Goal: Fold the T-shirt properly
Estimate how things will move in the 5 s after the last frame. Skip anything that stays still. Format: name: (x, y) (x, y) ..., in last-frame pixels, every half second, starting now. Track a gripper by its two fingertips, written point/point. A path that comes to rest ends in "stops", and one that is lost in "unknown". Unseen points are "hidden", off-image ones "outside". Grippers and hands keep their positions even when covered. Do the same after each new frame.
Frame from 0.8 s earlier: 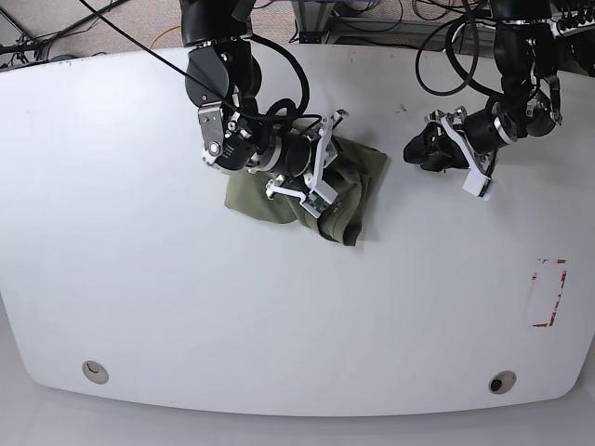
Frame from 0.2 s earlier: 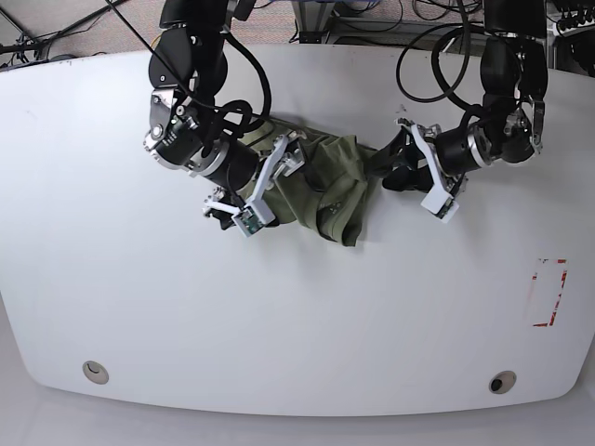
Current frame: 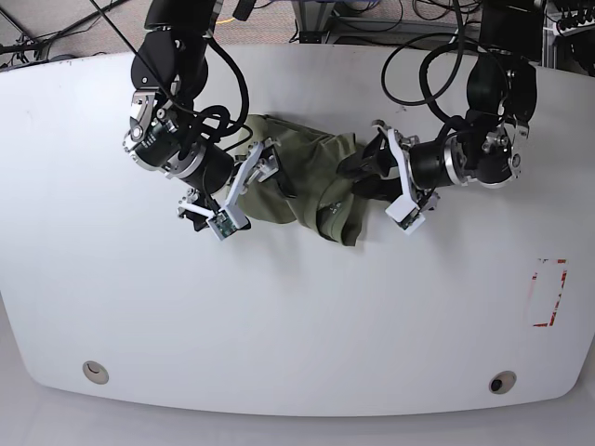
olive green T-shirt: (305, 177) (303, 177) (311, 179) (312, 179) (324, 181) (339, 184) (353, 186) (353, 187) (389, 196) (498, 189) (578, 157)
robot's left gripper: (354, 201)/(341, 186) (305, 188)/(293, 171) (375, 188)/(362, 174) (413, 241)/(399, 227) (335, 203)/(321, 189) (361, 223)/(347, 212) (392, 272)/(377, 258) (384, 225)/(354, 207) (380, 214)/(348, 199) (531, 187)/(501, 177) outside/(587, 148)
robot's right gripper: (291, 200)/(252, 225) (267, 204)/(259, 208) (265, 199)/(256, 202) (261, 211)/(252, 216) (261, 194)/(252, 199) (255, 180)/(247, 184) (342, 151)/(335, 158) (282, 197)/(275, 202) (257, 195)/(249, 200) (254, 195)/(246, 201) (259, 181)/(251, 187)

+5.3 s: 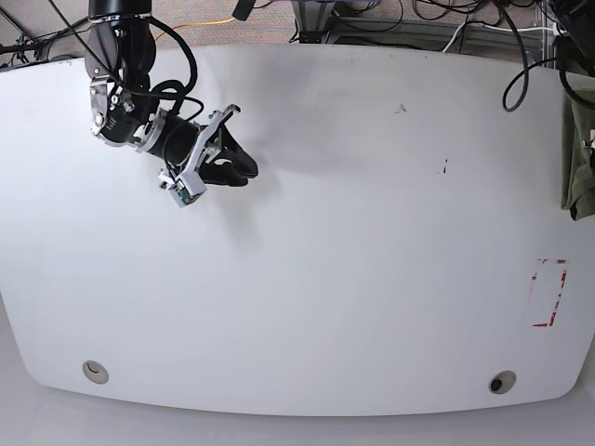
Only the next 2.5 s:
robot's left gripper: outside (543, 219)/(511, 212) (477, 155)/(443, 152) (457, 20)/(425, 15) outside outside
robot's right gripper: (254, 178)/(246, 184) (193, 206)/(183, 210) (162, 141)/(153, 143) (167, 32)/(158, 33) outside outside

